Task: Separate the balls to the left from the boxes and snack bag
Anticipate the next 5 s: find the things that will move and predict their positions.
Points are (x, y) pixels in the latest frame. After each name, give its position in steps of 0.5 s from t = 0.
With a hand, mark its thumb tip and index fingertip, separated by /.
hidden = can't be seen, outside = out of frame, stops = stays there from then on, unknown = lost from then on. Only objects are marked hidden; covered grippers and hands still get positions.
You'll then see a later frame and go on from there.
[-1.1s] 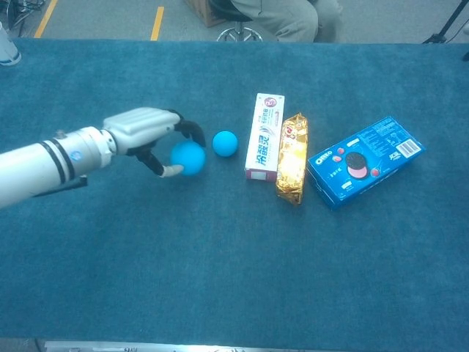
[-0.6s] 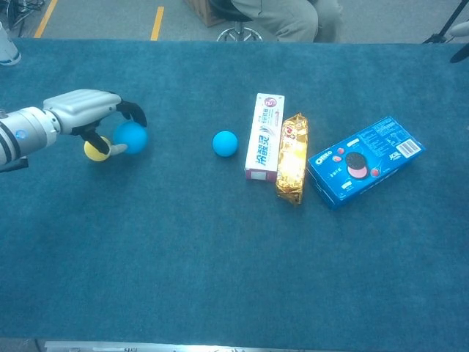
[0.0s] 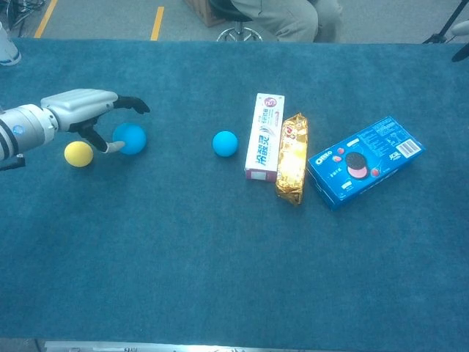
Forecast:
small blue ball: (225, 144) (225, 144) (225, 144) (225, 144) (225, 144) (226, 144) (212, 139) (177, 134) (146, 141) (127, 154) (141, 167)
left robot hand: (123, 144)/(148, 111) (164, 141)/(189, 110) (193, 149)/(216, 122) (206, 152)/(228, 125) (217, 154)/(236, 131) (220, 152)/(235, 133) (206, 148)/(221, 129) (169, 144)/(187, 123) (137, 152)/(156, 128) (118, 165)/(138, 141) (119, 171)/(141, 142)
right robot hand: (468, 128)/(453, 60) (468, 128)/(451, 62) (468, 131)/(457, 64) (468, 131)/(460, 64) (468, 132)/(465, 65) (468, 131)/(467, 63) (468, 129)/(465, 61) (468, 130)/(453, 63) (458, 130)/(440, 64) (457, 128)/(438, 62) (460, 127)/(442, 60)

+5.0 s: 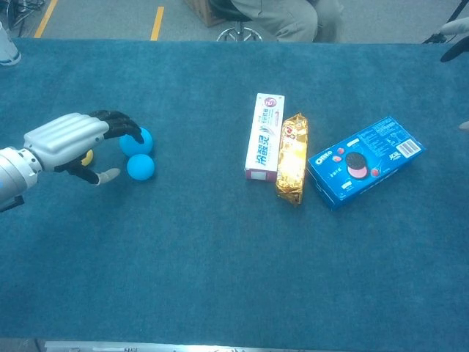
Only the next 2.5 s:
left robot hand: (119, 171)/(141, 142) (116, 150)/(141, 114) (45, 81)/(54, 33) outside outside outside

